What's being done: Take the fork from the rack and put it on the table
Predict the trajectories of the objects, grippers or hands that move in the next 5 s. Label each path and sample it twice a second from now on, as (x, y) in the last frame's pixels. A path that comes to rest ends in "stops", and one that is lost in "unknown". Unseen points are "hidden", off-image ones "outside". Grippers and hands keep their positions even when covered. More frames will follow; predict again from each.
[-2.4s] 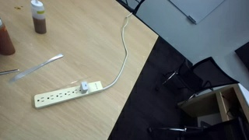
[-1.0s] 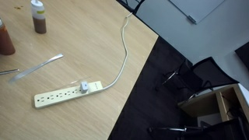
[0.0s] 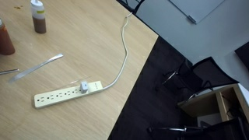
red sauce squeeze bottle: (4, 38) (4, 38) (4, 38) (4, 38) (4, 38) (4, 38) (4, 38) (4, 38) (4, 38) (4, 38) (9, 36)

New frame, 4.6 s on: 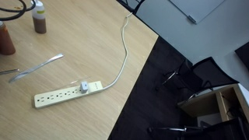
metal fork: hidden hidden hidden (6, 23) (13, 26) hidden hidden hidden hidden hidden hidden
black cutlery rack: hidden (2, 58) (3, 56) (6, 54) (8, 52) stops
red sauce squeeze bottle: (4, 38) (10, 36) (12, 35) (14, 34) stops

